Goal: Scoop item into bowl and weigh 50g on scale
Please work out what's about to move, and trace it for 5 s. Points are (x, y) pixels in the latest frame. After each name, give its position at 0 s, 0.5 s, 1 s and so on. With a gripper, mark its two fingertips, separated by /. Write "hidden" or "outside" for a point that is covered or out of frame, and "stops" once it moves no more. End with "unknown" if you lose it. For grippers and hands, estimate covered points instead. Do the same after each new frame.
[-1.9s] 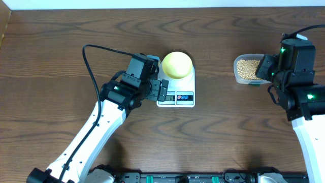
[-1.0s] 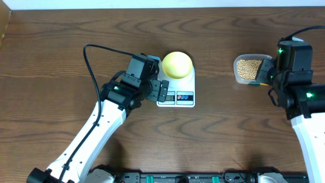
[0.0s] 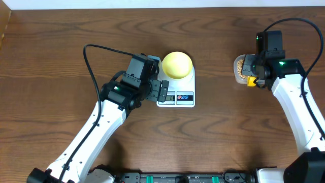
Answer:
yellow measuring scoop: (253, 77) (259, 75) (262, 72) (262, 72) (262, 71) (262, 71) (265, 70) (270, 70) (267, 69) (264, 68) (262, 69)
robot's left gripper: (142, 80)/(166, 87) (142, 80)/(166, 87) (142, 80)/(166, 87) (153, 82)/(172, 97) (139, 76)/(156, 95) (143, 77)/(158, 98) stops
robot's right gripper: (253, 65)/(253, 65) (260, 62)/(260, 62) (264, 60)/(264, 60) (264, 59)/(264, 59) (264, 59)/(264, 59) (262, 59)/(262, 59) (263, 58)/(263, 58) (272, 57)/(272, 57) (268, 54)/(268, 54) (264, 56)/(264, 56) (259, 60)/(259, 60)

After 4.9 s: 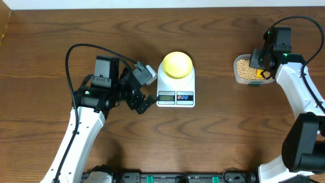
robot's right gripper: (259, 59)/(259, 59) (257, 60)/(257, 60) (259, 60)/(259, 60) (259, 60)/(259, 60) (262, 60)/(262, 60) (261, 60)/(261, 60) (263, 60)/(263, 60) stops

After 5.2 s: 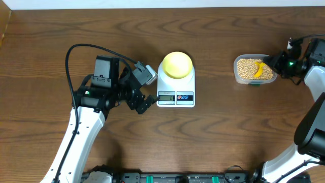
robot's right gripper: (264, 59)/(264, 59) (263, 60)/(263, 60) (263, 60)/(263, 60) (262, 59)/(262, 59) (263, 59)/(263, 59) (264, 58)/(264, 58) (265, 56)/(265, 56) (268, 56)/(268, 56) (270, 56)/(270, 56) (271, 54)/(271, 54) (272, 52)/(272, 52)

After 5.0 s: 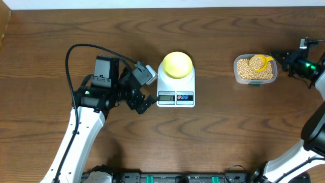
yellow measuring scoop: (264, 62) (265, 58) (261, 55) (247, 52) (228, 52) (210, 53) (192, 55) (188, 54) (183, 56) stops
robot's right gripper: (272, 52)/(272, 52) (274, 47)/(274, 47) (272, 46)/(272, 46) (254, 42)/(254, 42) (231, 41)/(231, 41) (211, 43)/(211, 43) (195, 43)/(195, 43) (191, 43)/(191, 43) (183, 46)/(183, 46) (181, 47)/(181, 47) (180, 48)/(180, 48)

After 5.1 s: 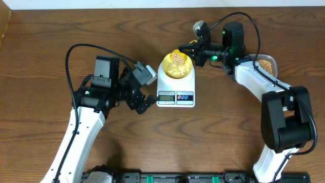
yellow measuring scoop: (181, 54) (180, 57) (180, 58) (180, 57) (177, 50) (199, 43) (219, 39) (238, 37) (250, 47) (262, 56) (265, 62)
robot's right gripper: (180, 48)/(180, 48) (177, 51)/(177, 51) (177, 58)/(177, 58) (177, 56)/(177, 56) (177, 43)/(177, 43) (204, 32)/(204, 32) (224, 28)/(224, 28) (244, 27)/(244, 27) (252, 45)/(252, 45) (264, 47)/(264, 47) (258, 50)/(258, 50)

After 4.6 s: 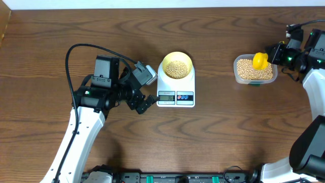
yellow measuring scoop: (264, 58) (265, 63) (264, 67) (260, 69) (259, 69) (259, 69) (261, 68) (265, 65) (270, 62) (265, 57) (254, 51)
robot's right gripper: (266, 48)/(266, 48) (257, 51)/(257, 51) (258, 57)/(258, 57) (254, 57)/(254, 57) (260, 56)/(260, 56) (256, 59)/(256, 59) (263, 60)/(263, 60) (272, 56)/(272, 56) (279, 54)/(279, 54) (280, 49)/(280, 49) (269, 42)/(269, 42)

